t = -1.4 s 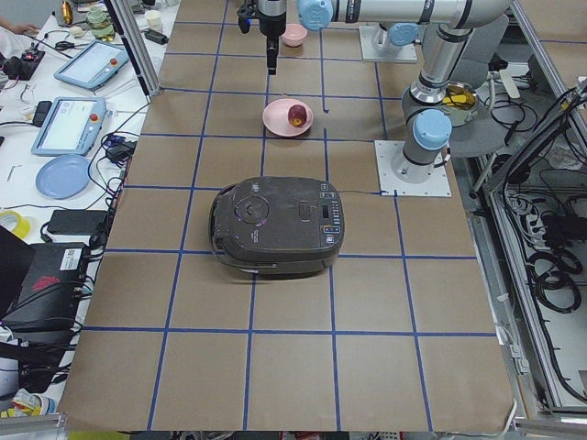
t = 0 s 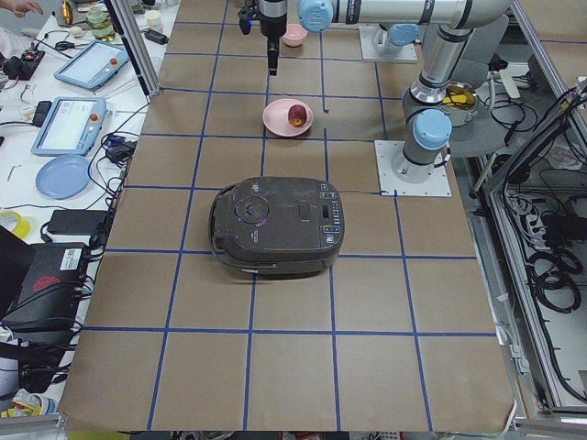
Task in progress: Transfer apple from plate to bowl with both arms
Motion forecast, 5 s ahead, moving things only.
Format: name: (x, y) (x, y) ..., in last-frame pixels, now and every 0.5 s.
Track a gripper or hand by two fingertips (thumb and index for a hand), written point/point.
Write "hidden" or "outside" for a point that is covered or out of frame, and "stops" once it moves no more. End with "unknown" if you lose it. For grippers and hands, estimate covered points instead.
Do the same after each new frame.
left gripper: (272, 75)/(272, 71) (271, 75)/(271, 71) (269, 75)/(270, 71) (268, 75)/(269, 71) (275, 87)/(276, 81) (282, 100)/(283, 92) (290, 112)/(290, 103) (293, 118)/(293, 108) stops
human hand: (33, 11)/(43, 13) (49, 14)/(61, 12) (64, 18)/(79, 11) (80, 21)/(97, 10) (78, 21)/(93, 10) (75, 21)/(87, 11) (72, 21)/(81, 11) (40, 23)/(45, 27) (34, 29)/(35, 36) stops

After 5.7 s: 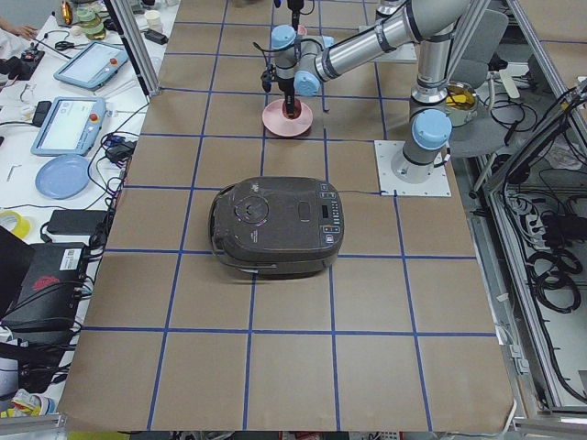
red apple: (292, 109) (287, 104) (283, 99) (282, 95) (280, 91) (281, 87) (284, 81) (287, 74) (291, 67) stops
pink bowl: (293, 35) hidden hidden hidden hidden hidden (293, 70) stops
left gripper: (291, 115)/(291, 106) (287, 109)/(287, 101) (282, 104)/(282, 96) (281, 101)/(281, 93) (280, 98)/(280, 89) (282, 94)/(282, 85) (285, 87)/(285, 79) (289, 79)/(289, 72) (292, 72)/(292, 64) stops
right gripper: (295, 32)/(295, 27) (293, 35)/(293, 30) (291, 39)/(291, 34) (292, 49)/(292, 44) (292, 58)/(292, 54) (289, 55)/(289, 50) (285, 49)/(285, 42) outside outside outside outside

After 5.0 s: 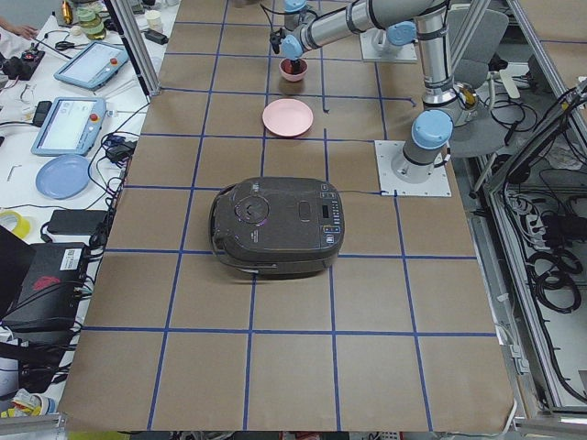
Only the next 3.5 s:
left gripper: (295, 72)/(295, 65) (292, 71)/(292, 62) (285, 71)/(285, 61) (278, 69)/(278, 61) (272, 67)/(272, 59) (266, 65)/(267, 57) stops

